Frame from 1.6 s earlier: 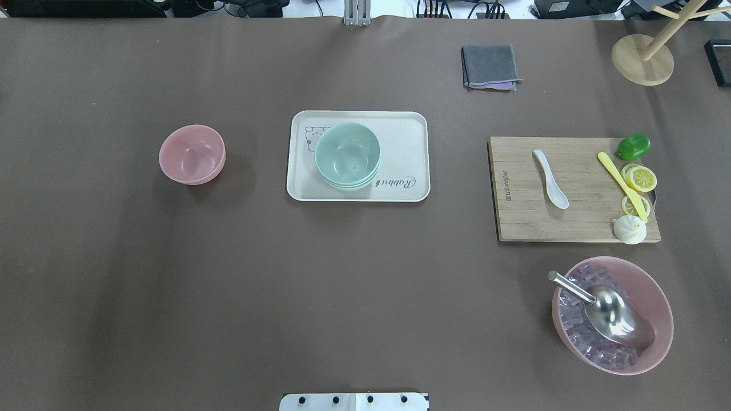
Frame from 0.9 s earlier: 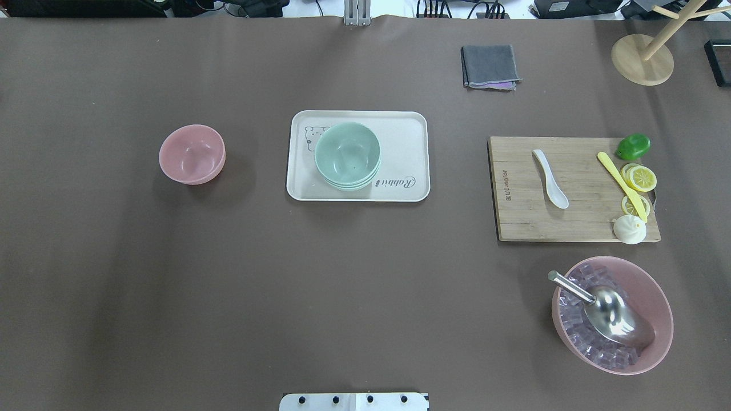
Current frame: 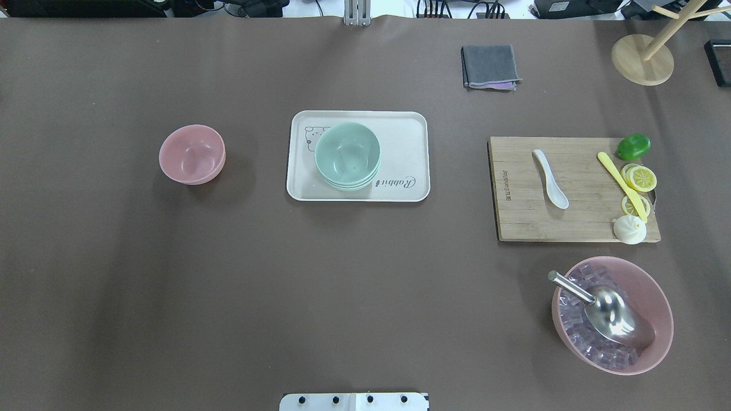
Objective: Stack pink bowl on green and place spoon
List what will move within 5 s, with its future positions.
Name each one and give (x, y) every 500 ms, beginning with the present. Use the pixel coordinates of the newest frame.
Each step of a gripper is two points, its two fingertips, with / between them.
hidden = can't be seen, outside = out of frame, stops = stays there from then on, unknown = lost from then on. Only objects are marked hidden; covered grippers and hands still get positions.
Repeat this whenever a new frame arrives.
robot's left gripper: outside outside outside outside outside outside (18, 94)/(61, 93) (135, 129)/(173, 126) (151, 144)/(178, 142) (158, 158)/(176, 156) (156, 161)/(157, 160)

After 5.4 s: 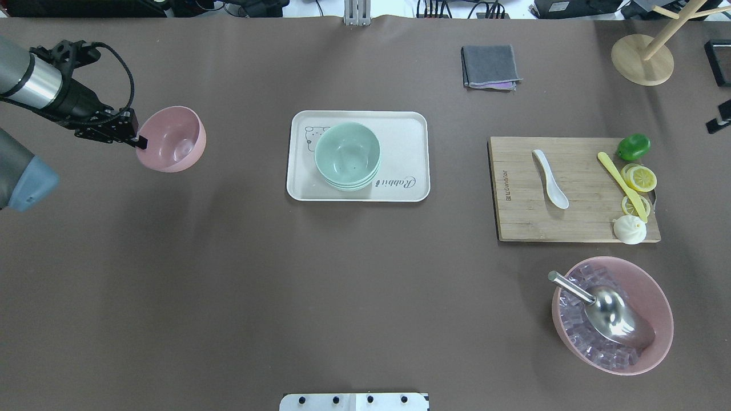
small pink bowl: (171, 139) (184, 113) (200, 96) (204, 94) (204, 94) (205, 93) (210, 89) (263, 77) (316, 107) (340, 130) (345, 137)
white soup spoon: (552, 182) (552, 182) (552, 182) (553, 182) (554, 182) (556, 182) (562, 172) (575, 145) (576, 136) (574, 131) (573, 130)
robot's left gripper: (141, 140)/(143, 139) (153, 122)/(155, 122) (173, 106)/(174, 105) (174, 105)/(175, 104) (174, 105)/(176, 104) (174, 105)/(175, 104) (178, 101)/(180, 101) (228, 91)/(230, 90) (296, 130)/(297, 129) (312, 150)/(313, 150) (315, 155)/(317, 154)
robot's right gripper: (671, 126)/(714, 129) (558, 142)/(600, 144) (527, 164)/(565, 163) (530, 171)/(565, 167) (537, 171)/(565, 167) (545, 171)/(553, 170) (553, 161)/(556, 161) (566, 136)/(569, 136) (566, 125)/(569, 125) (564, 120)/(568, 120) (563, 119)/(566, 119)

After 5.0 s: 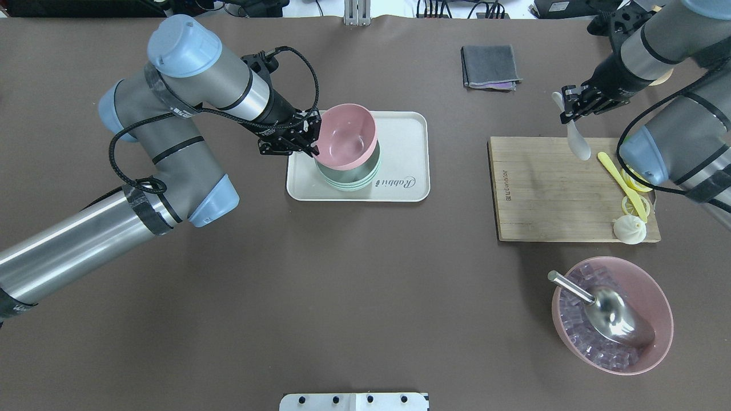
small pink bowl: (345, 137) (350, 149) stops
white soup spoon: (573, 130) (572, 129) (549, 121) (522, 113) (430, 122) (373, 140) (353, 140) stops
robot's left gripper: (316, 155)/(317, 155) (319, 160)/(320, 160) (304, 156)/(330, 143) (263, 126)/(299, 105) (167, 113)/(204, 99) (148, 115)/(184, 103) (146, 115)/(183, 104) (143, 116)/(179, 105) (109, 111)/(146, 101) (21, 88)/(62, 85) outside
robot's right gripper: (563, 119)/(566, 119) (563, 119)/(566, 119) (561, 117)/(564, 117) (516, 102)/(520, 103) (430, 105)/(433, 106) (377, 123)/(381, 124) (356, 112)/(369, 118) (341, 98)/(374, 116) (405, 81)/(445, 101) (532, 80)/(579, 85) (679, 124)/(729, 109)

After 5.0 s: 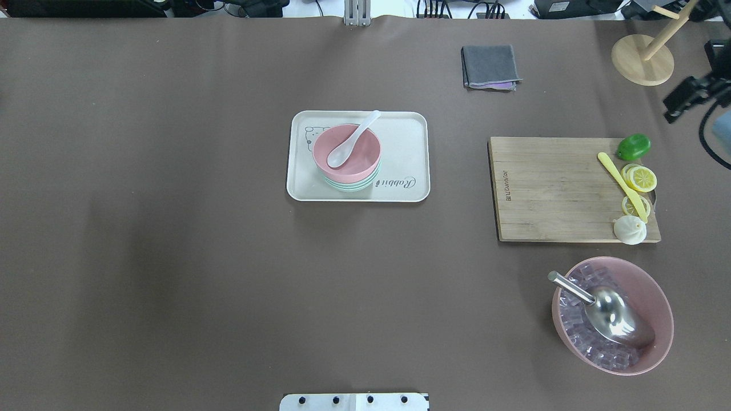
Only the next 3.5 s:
robot's right gripper: (684, 126)/outside outside outside outside outside outside stops

